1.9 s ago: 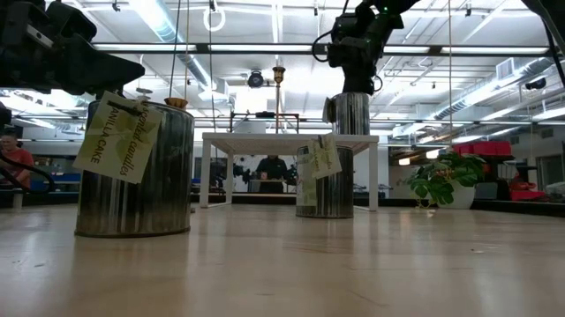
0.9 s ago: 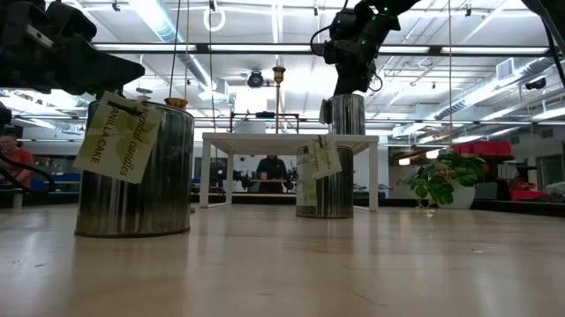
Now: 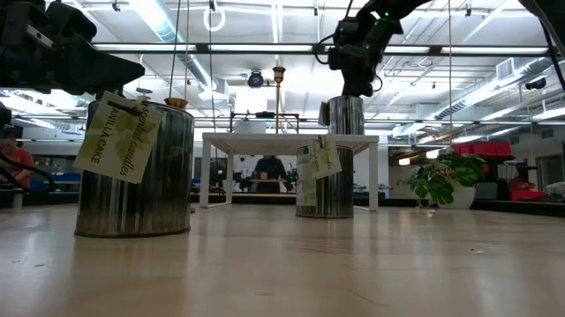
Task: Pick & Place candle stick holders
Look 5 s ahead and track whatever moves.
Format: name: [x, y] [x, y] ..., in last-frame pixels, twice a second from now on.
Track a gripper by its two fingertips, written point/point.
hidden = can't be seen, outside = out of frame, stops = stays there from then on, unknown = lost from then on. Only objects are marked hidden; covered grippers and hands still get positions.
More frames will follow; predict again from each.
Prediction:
silver candle tin with tag: [346, 118] [343, 119] [341, 120] [341, 121] [341, 121] [339, 122] [335, 123] stops
robot's right gripper: [340, 106]/[340, 106] [339, 108]/[339, 108] [333, 107]/[333, 107] [331, 98]/[331, 98] [339, 104]/[339, 104] [338, 111]/[338, 111] [334, 112]/[334, 112] [325, 112]/[325, 112] [328, 113]/[328, 113] [325, 111]/[325, 111] [324, 104]/[324, 104]

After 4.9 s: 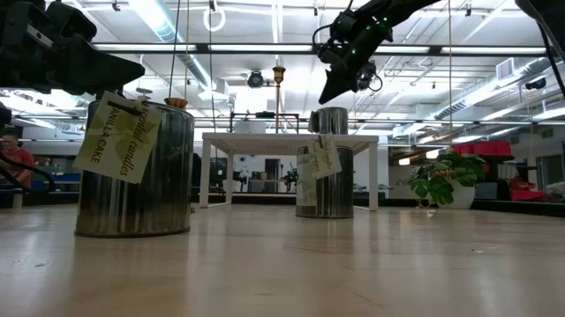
robot's right gripper: [320, 102]/[320, 102] [325, 104]/[325, 104] [333, 108]/[333, 108] [336, 113]/[336, 113] [335, 114]/[335, 114] [332, 111]/[332, 111] [334, 113]/[334, 113] [332, 112]/[332, 112] [336, 114]/[336, 114] [338, 107]/[338, 107] [333, 87]/[333, 87]

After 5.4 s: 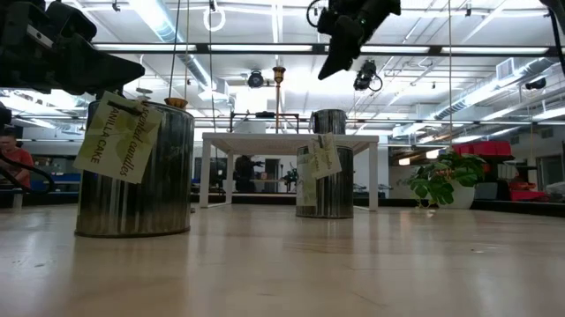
robot's right gripper: [319, 76]/[319, 76] [301, 55]/[301, 55] [289, 37]/[289, 37] [289, 43]/[289, 46] [316, 57]/[311, 67] [360, 61]/[347, 79] [368, 68]/[352, 92] [370, 71]/[353, 97] [356, 74]/[340, 98] [351, 93]/[334, 113] [336, 115]/[319, 128]

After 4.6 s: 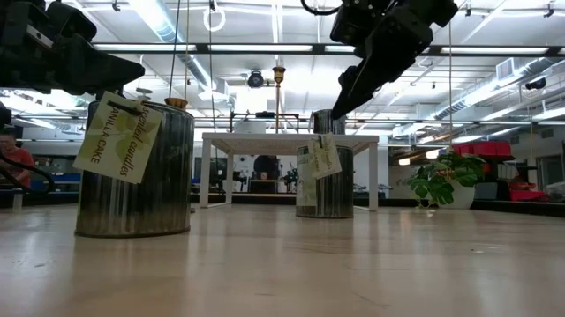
robot's right gripper: [351, 98]/[333, 116] [333, 120]/[315, 131] [325, 133]/[313, 141] [348, 126]/[322, 135] [346, 142]/[316, 144] [339, 147]/[311, 148] [335, 134]/[316, 136] [331, 132]/[319, 137] [329, 132]/[320, 138] [339, 133]/[318, 136] [340, 138]/[314, 140]

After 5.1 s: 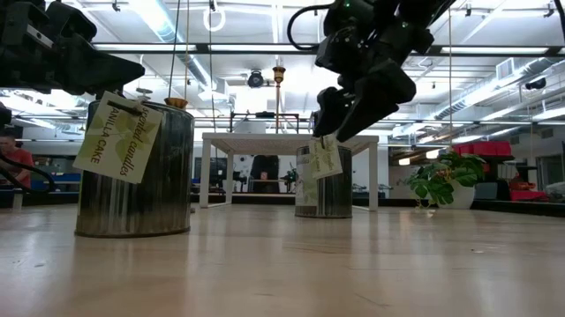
silver candle tin with tag: [323, 181] [323, 181] [323, 181] [324, 181] [326, 181] [327, 174] [335, 154] [338, 114] [330, 91] [336, 104] [338, 112]
robot's right gripper: [338, 138]/[314, 140] [339, 144]/[314, 148] [338, 157]/[312, 161] [335, 157]/[309, 162] [336, 155]/[310, 162] [335, 155]/[311, 162] [342, 126]/[320, 137] [344, 87]/[329, 104] [326, 59]/[322, 77] [333, 85]/[340, 95] [332, 95]/[341, 104]

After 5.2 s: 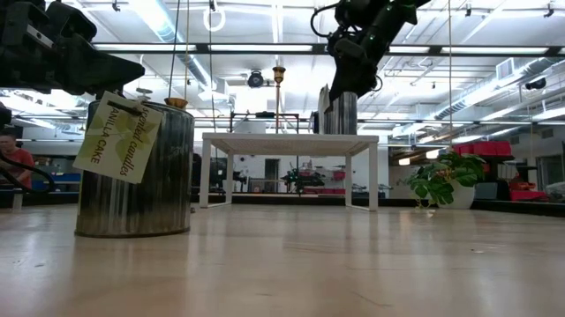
robot's right gripper: [330, 99]/[339, 107] [330, 102]/[341, 110] [328, 102]/[339, 110] [327, 101]/[339, 110] [326, 99]/[337, 108] [329, 87]/[340, 97] [328, 81]/[337, 89] [326, 70]/[332, 74] [331, 92]/[331, 92] [334, 94]/[334, 94] [334, 112]/[334, 112]

